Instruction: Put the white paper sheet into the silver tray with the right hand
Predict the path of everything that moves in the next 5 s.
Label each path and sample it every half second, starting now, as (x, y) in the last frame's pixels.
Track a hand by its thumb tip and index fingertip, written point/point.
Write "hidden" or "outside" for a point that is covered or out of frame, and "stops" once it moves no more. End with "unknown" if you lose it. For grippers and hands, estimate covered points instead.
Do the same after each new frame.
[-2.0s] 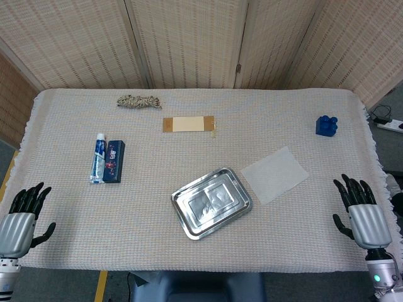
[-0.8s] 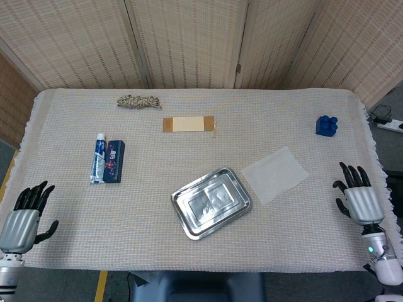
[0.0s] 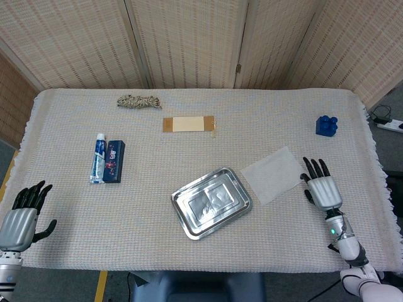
white paper sheet: (275, 175) (275, 175) (275, 175) (274, 175) (273, 174) (267, 172) (245, 174) (222, 186) (213, 198) (211, 202) (211, 202)
left robot hand: (55, 220)/(52, 185) (54, 220)/(50, 184) (49, 218)/(43, 183) (44, 216)/(37, 181) (36, 211)/(31, 179) (35, 210)/(32, 180) (38, 209)/(35, 179) (41, 210)/(39, 180) (38, 208)/(34, 178) (32, 207)/(27, 175) (31, 208)/(25, 175)
right robot hand: (306, 190)/(301, 178) (297, 189)/(291, 177) (291, 188)/(286, 177) (288, 189)/(285, 181) (286, 188)/(285, 182) (281, 182)/(281, 176) (263, 182)/(262, 175) (242, 195)/(241, 189) (231, 208)/(230, 201) (227, 214)/(227, 206) (227, 215)/(227, 206)

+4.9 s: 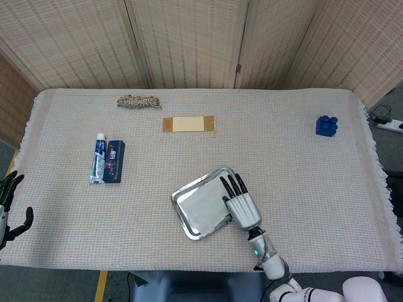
left robot hand: (30, 207)/(24, 175) (37, 211)/(30, 177) (46, 220)/(31, 178) (49, 224)/(32, 178) (49, 222)/(30, 177) (48, 222)/(30, 176) (49, 222)/(31, 176) (50, 222)/(31, 177) (50, 222)/(31, 177) (50, 222)/(32, 177) (52, 223)/(37, 179)
right robot hand: (227, 215)/(227, 206) (227, 215)/(227, 208) (228, 215)/(220, 189) (227, 216)/(215, 181) (226, 217)/(213, 180) (220, 214)/(211, 179) (223, 212)/(213, 178) (231, 216)/(215, 182) (234, 220)/(216, 187) (254, 214)/(242, 178) (303, 218)/(300, 180)

